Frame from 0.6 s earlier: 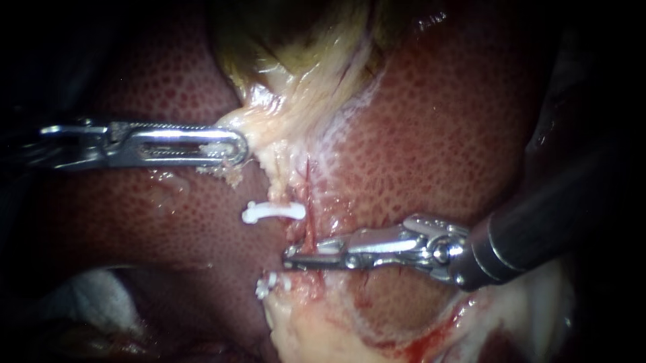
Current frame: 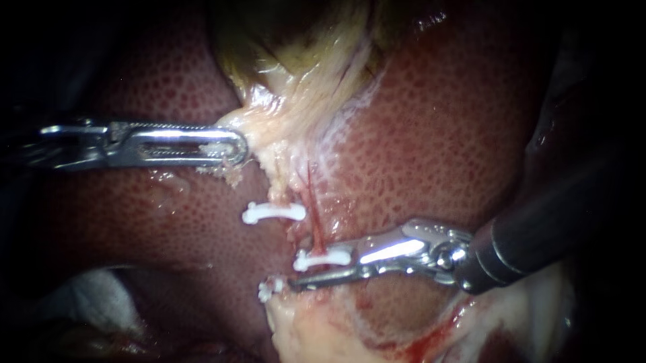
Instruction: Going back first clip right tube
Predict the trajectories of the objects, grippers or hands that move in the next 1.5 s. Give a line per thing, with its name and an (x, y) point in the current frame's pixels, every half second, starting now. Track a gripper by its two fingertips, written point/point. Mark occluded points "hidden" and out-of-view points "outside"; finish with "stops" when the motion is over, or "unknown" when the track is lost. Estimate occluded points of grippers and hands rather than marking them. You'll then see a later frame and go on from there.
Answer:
white surgical clip: (274, 212) (274, 212) (281, 211) (293, 210)
left gripper: (247, 145)/(245, 153) (247, 144)/(245, 152) (256, 145)/(253, 153) (268, 145)/(265, 153)
right gripper: (299, 255)/(290, 284) (346, 210)/(335, 254) (387, 185)/(388, 240) (396, 180)/(398, 239)

